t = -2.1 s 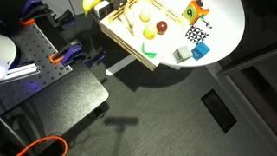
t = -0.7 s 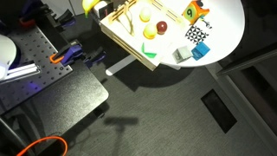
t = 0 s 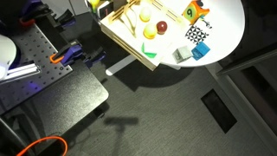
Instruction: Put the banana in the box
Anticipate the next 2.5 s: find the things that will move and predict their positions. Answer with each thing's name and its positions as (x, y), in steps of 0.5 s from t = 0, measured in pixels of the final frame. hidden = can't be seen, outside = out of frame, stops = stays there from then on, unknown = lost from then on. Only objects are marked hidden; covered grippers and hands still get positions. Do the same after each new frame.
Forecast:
yellow banana: (94, 2) (109, 4) (132, 15) (134, 19) (135, 24) (137, 28)

